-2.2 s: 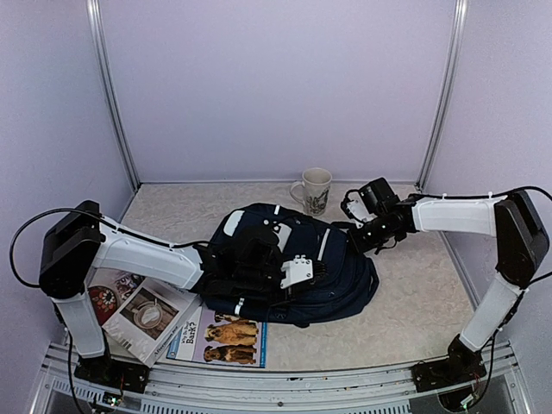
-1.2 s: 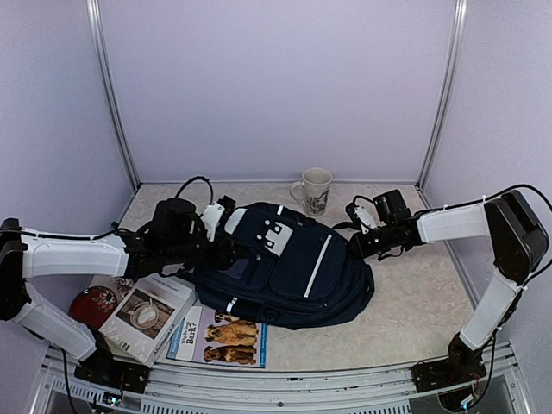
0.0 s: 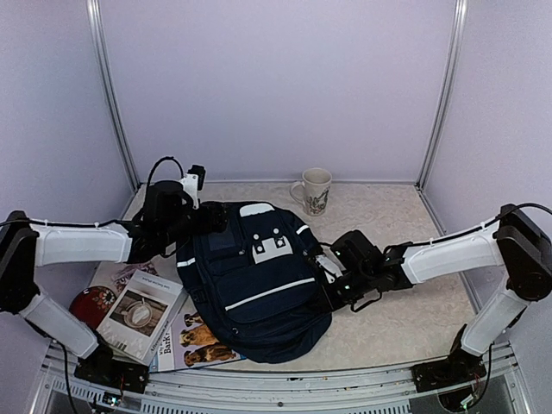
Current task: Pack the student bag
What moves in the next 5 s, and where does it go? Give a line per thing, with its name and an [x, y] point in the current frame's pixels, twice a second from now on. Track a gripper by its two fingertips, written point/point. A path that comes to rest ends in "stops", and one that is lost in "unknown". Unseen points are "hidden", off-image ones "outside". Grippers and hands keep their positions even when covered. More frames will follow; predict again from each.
navy backpack: [254, 280] [251, 283] [249, 285] [248, 285] [248, 285] [247, 285] [245, 285] [241, 285] [248, 295] [253, 297] [262, 286]
robot's left gripper: [202, 204]/[232, 209] [219, 209]/[249, 231] [156, 186]/[185, 183] [275, 280]/[287, 309] [286, 301]/[289, 309] [283, 297]/[284, 298] [275, 294]/[276, 296] [268, 287]/[268, 289] [266, 306]/[266, 307] [257, 291]/[257, 293] [268, 287]/[268, 289]
robot's right gripper: [308, 308]/[308, 307] [308, 309]/[309, 308] [304, 304]/[304, 304] [305, 302]/[306, 302] [306, 302]/[307, 302] [316, 285]/[317, 285] [311, 267]/[312, 267] [298, 260]/[299, 260] [329, 248]/[338, 243] [331, 242]/[340, 234] [325, 250]/[335, 244]

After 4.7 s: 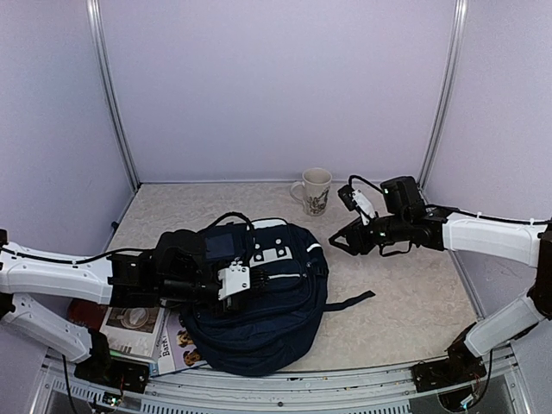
navy backpack: [254, 295] [266, 281] [263, 281] [262, 281] [259, 281] [263, 271] [275, 253] [287, 235] [288, 232] [288, 234] [285, 236]
robot's left gripper: [262, 291]/[262, 293] [293, 263]/[299, 280] [210, 193]/[240, 199] [183, 239]/[211, 235] [181, 243]/[209, 239] [201, 220]/[230, 228] [240, 164]/[263, 198] [268, 151]/[281, 196] [258, 124]/[269, 165] [266, 160]/[271, 195] [267, 187]/[267, 188]
robot's right gripper: [330, 242]/[340, 234] [329, 250]/[341, 245] [332, 250]/[357, 243] [310, 271]/[328, 268] [311, 260]/[311, 260] [314, 228]/[314, 228] [315, 194]/[315, 194] [317, 179]/[317, 179] [316, 183]/[316, 183] stops

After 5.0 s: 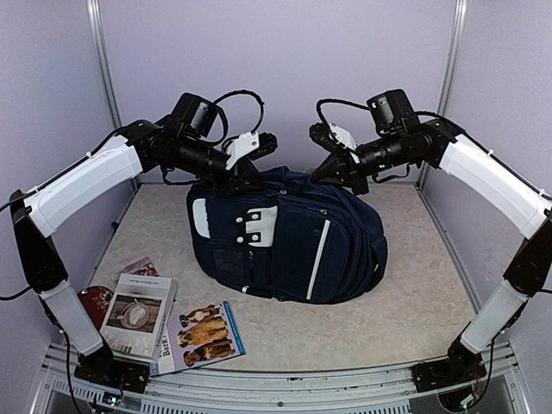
navy backpack: [285, 236] [280, 227] [283, 224] [288, 224] [287, 223] [286, 222] [287, 221] [285, 220] stops
robot's left gripper: [266, 188]/[266, 189] [263, 184]/[263, 185] [275, 186]/[276, 186] [283, 188]/[284, 188] [284, 187]/[285, 187] [284, 185]/[285, 185] [285, 186]/[286, 187] [283, 184]/[283, 185] [282, 184]/[283, 185] stops
robot's right gripper: [313, 179]/[313, 179] [325, 144]/[343, 132] [305, 160]/[320, 157] [290, 195]/[304, 194] [295, 189]/[310, 190] [295, 186]/[306, 186] [303, 188]/[312, 187] [294, 184]/[305, 185] [301, 188]/[301, 188] [295, 189]/[299, 189] [287, 189]/[292, 189]

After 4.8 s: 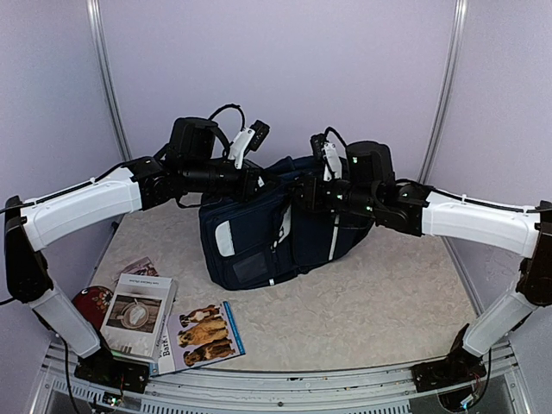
navy backpack: [282, 220] [282, 220] [284, 221] [287, 222] [289, 223] [289, 223] [290, 223] [290, 223] [289, 223] [292, 215] [292, 206]
robot's left gripper: [279, 183]/[280, 183] [279, 183]/[280, 183] [280, 184]/[281, 184] [286, 188]/[286, 188] [286, 187]/[286, 187] [285, 187]/[286, 188] [286, 188]/[287, 189] [286, 188]/[286, 189] [275, 187]/[276, 188] [261, 187]/[261, 188] [254, 194]/[262, 224]
robot's right gripper: [287, 188]/[296, 188] [285, 190]/[289, 190] [287, 191]/[290, 191] [297, 194]/[300, 194] [293, 191]/[299, 191] [299, 193]/[300, 193] [301, 192]/[304, 193] [319, 192]/[319, 192] [366, 188]/[367, 188] [361, 154]/[361, 154] [350, 145]/[350, 145]

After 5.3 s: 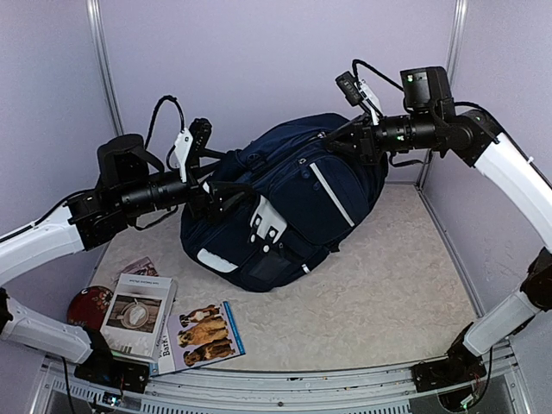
navy backpack: [284, 203] [272, 204] [272, 205] [270, 206] [263, 208] [256, 210] stops
robot's left gripper: [230, 159]/[251, 189] [238, 109]/[260, 133] [263, 148]/[272, 160] [269, 153]/[270, 155] [260, 154]/[262, 156] [247, 154]/[249, 156] [252, 152]/[254, 154] stops
robot's right gripper: [324, 142]/[324, 142] [302, 149]/[302, 149] [299, 149]/[299, 149] [299, 149]/[299, 149] [334, 147]/[334, 147] [369, 141]/[369, 141] [334, 141]/[338, 139] [321, 146]/[323, 154] [313, 143]/[314, 152] [309, 148]/[309, 149] [325, 148]/[326, 148]

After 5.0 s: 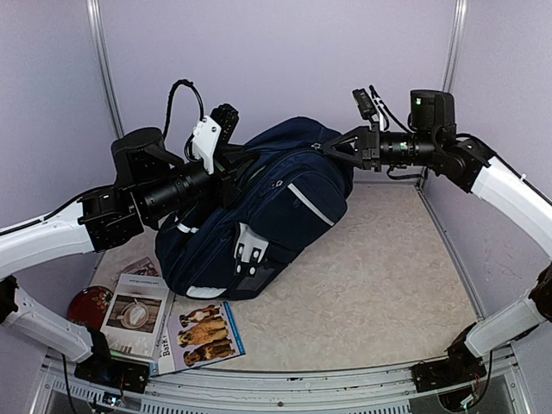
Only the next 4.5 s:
navy backpack: [254, 210] [267, 203] [286, 207] [280, 211] [274, 214] [275, 219] [276, 222] [275, 221] [274, 219] [281, 225]
robot's left gripper: [255, 151]/[258, 153] [252, 142]/[254, 144] [249, 174]/[260, 194] [245, 121]/[267, 144] [268, 131]/[271, 134] [256, 140]/[257, 141] [256, 144]/[257, 145] [261, 147]/[262, 148] [250, 140]/[251, 141] [252, 142]/[253, 143]
robot's right gripper: [325, 148]/[326, 148] [358, 132]/[359, 132] [345, 126]/[346, 126] [319, 133]/[319, 133] [315, 136]/[315, 136] [361, 150]/[361, 150] [373, 175]/[373, 175] [349, 196]/[349, 196] [344, 213]/[344, 213] [355, 188]/[365, 192]

